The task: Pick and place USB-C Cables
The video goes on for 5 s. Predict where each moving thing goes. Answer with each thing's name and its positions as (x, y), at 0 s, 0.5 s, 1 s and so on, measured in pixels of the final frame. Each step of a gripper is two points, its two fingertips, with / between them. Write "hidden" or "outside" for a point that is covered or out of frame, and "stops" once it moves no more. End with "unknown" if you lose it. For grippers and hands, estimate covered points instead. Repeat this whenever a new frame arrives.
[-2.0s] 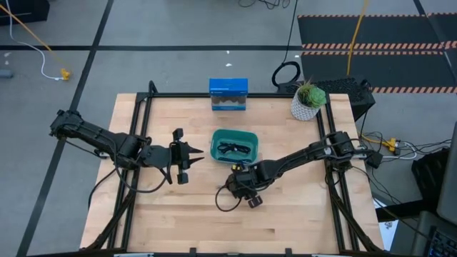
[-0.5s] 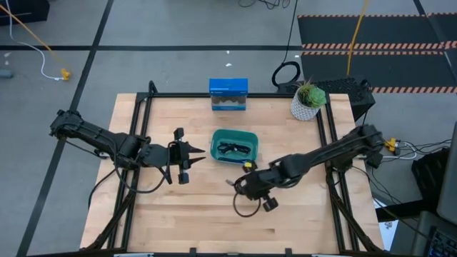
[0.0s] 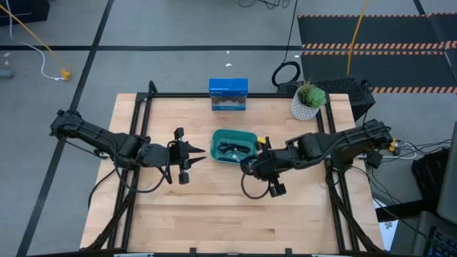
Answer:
coiled black USB-C cable: (248, 164) (248, 151) (248, 141) hidden hidden hidden hidden hidden hidden (239, 151) (239, 151)
robot's left gripper: (206, 151)/(207, 157) (206, 151)/(207, 157) (207, 151)/(207, 156) (207, 151)/(207, 156) (207, 151)/(207, 156) (207, 151)/(207, 156) (207, 151)/(207, 156) (207, 151)/(208, 156) (208, 151)/(209, 156) (210, 154)/(211, 160) (211, 161)/(211, 167)
robot's right gripper: (253, 175)/(253, 173) (259, 163)/(259, 161) (252, 148)/(252, 147) (239, 150)/(239, 149) (235, 153)/(235, 152) (237, 154)/(237, 153) (237, 157)/(237, 152) (241, 160)/(240, 150) (263, 164)/(263, 153) (273, 172)/(272, 162) (273, 168)/(273, 168)

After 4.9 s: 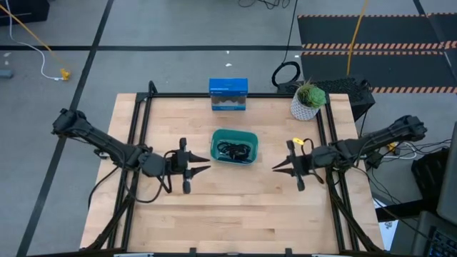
robot's left gripper: (211, 161)/(212, 166) (211, 158)/(211, 163) (208, 155)/(208, 155) (196, 155)/(196, 156) (191, 154)/(191, 154) (191, 154)/(191, 154) (191, 154)/(191, 155) (191, 154)/(191, 154) (192, 151)/(192, 151) (187, 150)/(187, 151) (182, 150)/(182, 150)
robot's right gripper: (272, 169)/(272, 167) (277, 169)/(277, 169) (280, 169)/(280, 169) (281, 167)/(281, 167) (284, 161)/(284, 161) (289, 159)/(289, 159) (287, 156)/(287, 156) (286, 153)/(286, 153) stops

